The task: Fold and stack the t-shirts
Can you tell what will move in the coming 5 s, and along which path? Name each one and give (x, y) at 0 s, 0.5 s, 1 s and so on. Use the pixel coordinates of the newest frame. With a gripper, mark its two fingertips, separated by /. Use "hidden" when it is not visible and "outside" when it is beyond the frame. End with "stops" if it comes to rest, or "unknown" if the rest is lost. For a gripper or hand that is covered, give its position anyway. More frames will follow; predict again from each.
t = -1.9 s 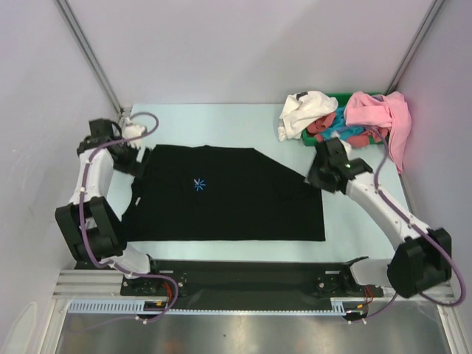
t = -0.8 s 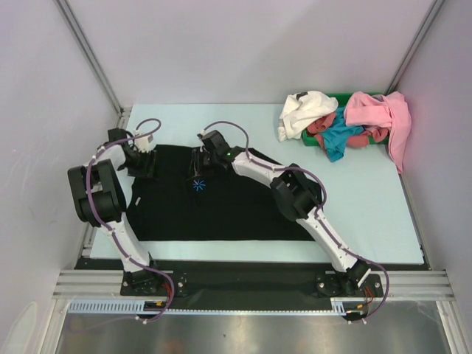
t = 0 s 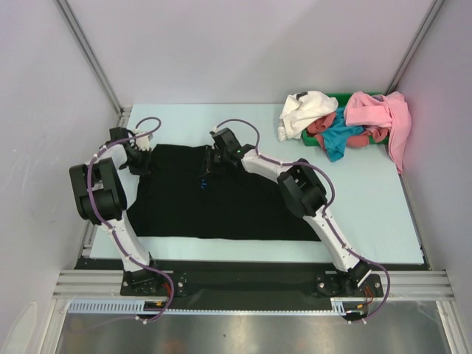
black t-shirt: (221, 195) (221, 195) (221, 195) (221, 195) (221, 195) (221, 194) (221, 194) (218, 195) (221, 208) stops
robot's left gripper: (153, 175)/(153, 175) (141, 163)/(156, 165) (149, 141)/(163, 141) (152, 144)/(167, 143) (166, 147)/(166, 147) (165, 142)/(165, 142) (165, 140)/(165, 140) (158, 146)/(158, 146) (152, 193)/(152, 193) (143, 200)/(151, 205) (148, 189)/(157, 192)
robot's right gripper: (201, 175)/(202, 175) (223, 162)/(230, 162) (263, 180)/(272, 179) (277, 185)/(283, 184) (285, 186)/(287, 186) (275, 191)/(282, 189) (288, 190)/(288, 190) (309, 186)/(309, 186) (319, 208)/(319, 208) stops

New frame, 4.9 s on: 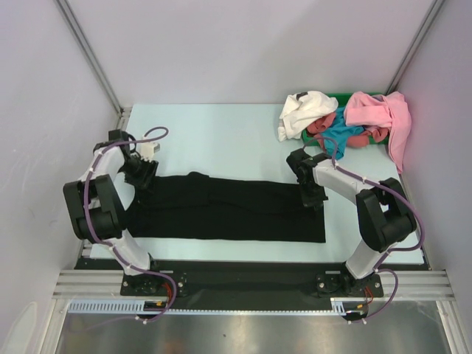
black t-shirt: (221, 209) (221, 209) (221, 209) (221, 209) (221, 209) (221, 209) (221, 210) (221, 210) (221, 210) (225, 202) (229, 191)
robot's left gripper: (144, 188)/(154, 191) (154, 195)/(161, 196) (154, 186)/(162, 188) (152, 199)/(160, 201) (156, 201)/(156, 201) (151, 195)/(151, 195) (147, 204)/(148, 204) (140, 194)/(151, 198) (126, 185)/(141, 185) (144, 180)/(144, 180) (146, 160)/(152, 160)
robot's right gripper: (316, 209)/(316, 209) (316, 209)/(316, 209) (317, 208)/(317, 208) (317, 209)/(317, 209) (317, 210)/(317, 210) (318, 209)/(318, 209) (318, 211)/(318, 211) (307, 200)/(323, 200) (311, 190)/(321, 192) (318, 186)/(318, 186) (322, 174)/(327, 175)

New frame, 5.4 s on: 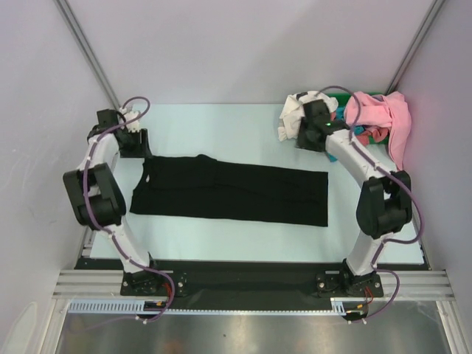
robot's left gripper: (140, 156)/(152, 156) (154, 183)/(162, 183) (159, 184)/(160, 184) (157, 185)/(157, 185) (156, 193)/(156, 193) (148, 191)/(158, 193) (151, 164)/(159, 167) (150, 157)/(160, 158) (133, 153)/(148, 153) (150, 161)/(154, 161) (166, 140)/(166, 140)
robot's right gripper: (299, 147)/(310, 149) (221, 164)/(228, 165) (212, 181)/(216, 182) (215, 185)/(215, 185) (217, 194)/(217, 194) (220, 192)/(227, 193) (274, 165)/(281, 167) (305, 176)/(312, 179) (319, 178)/(329, 180) (321, 181)/(323, 182) (319, 192)/(319, 192)

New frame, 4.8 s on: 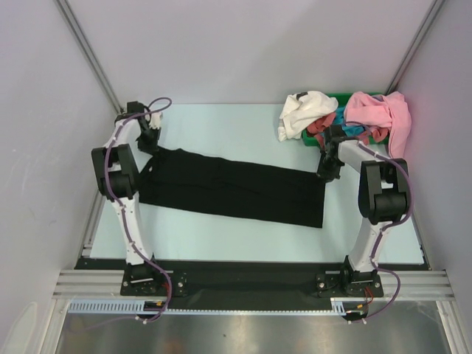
robot's left gripper: (158, 155)/(158, 155) (180, 131)/(180, 131) (192, 119)/(192, 119) (204, 111)/(216, 119) (165, 111)/(182, 112) (160, 143)/(177, 141) (170, 140)/(174, 139) (171, 127)/(171, 127) (155, 127)/(170, 123) (191, 152)/(204, 156) (228, 241)/(224, 258)
robot's right gripper: (321, 183)/(321, 183) (307, 211)/(307, 211) (293, 243)/(293, 243) (289, 213)/(301, 216) (262, 122)/(274, 124) (242, 130)/(249, 134) (231, 141)/(233, 142) (226, 141)/(226, 141) (225, 133)/(232, 141) (270, 154)/(281, 158) (281, 221)/(291, 222)

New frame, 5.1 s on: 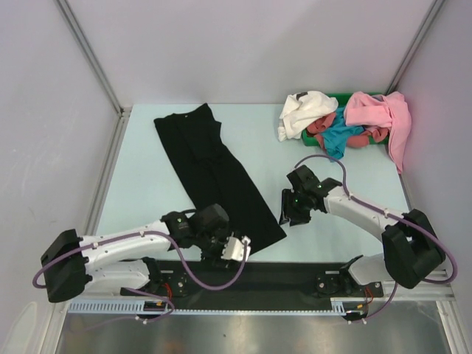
black t-shirt: (219, 184) (219, 184) (219, 184) (217, 183) (210, 172) (207, 166) stops
robot's left gripper: (228, 245)/(223, 263) (232, 250)/(226, 264) (231, 259)/(231, 259) (220, 258)/(220, 258) (198, 206)/(198, 206) (189, 182)/(189, 182) (183, 175)/(188, 179) (176, 164)/(183, 170) (204, 211)/(207, 224) (206, 215)/(209, 227) (202, 218)/(204, 229)
robot's right gripper: (280, 223)/(289, 224) (280, 231)/(288, 231) (283, 233)/(283, 233) (282, 239)/(282, 239) (246, 174)/(246, 174) (238, 159)/(238, 159) (231, 154)/(238, 155) (240, 154)/(251, 155) (252, 197)/(263, 197) (249, 193)/(261, 193) (246, 195)/(257, 195)

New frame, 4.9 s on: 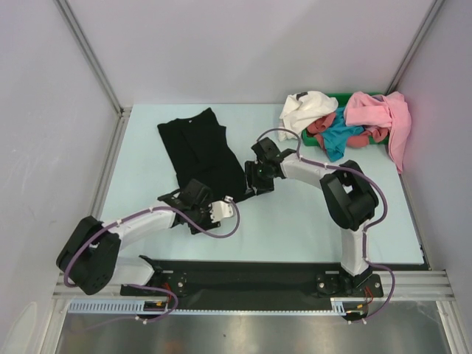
black t-shirt: (207, 164) (207, 164) (216, 175) (222, 184) (225, 191) (228, 192) (229, 189) (230, 188) (232, 188) (240, 190) (285, 200)
robot's left gripper: (203, 217)/(205, 229) (202, 220)/(203, 222) (200, 226)/(200, 226) (190, 239)/(190, 239) (192, 217)/(192, 217) (194, 166)/(194, 166) (194, 164)/(194, 164) (182, 155)/(194, 162) (184, 161)/(196, 166) (180, 159)/(193, 165) (178, 158)/(191, 164)
robot's right gripper: (245, 193)/(257, 193) (254, 195)/(255, 195) (260, 209)/(260, 209) (263, 247)/(263, 247) (265, 204)/(265, 204) (259, 156)/(259, 156) (254, 153)/(256, 154) (260, 162)/(277, 166) (254, 187)/(261, 190) (270, 191)/(270, 191) (326, 201)/(326, 201)

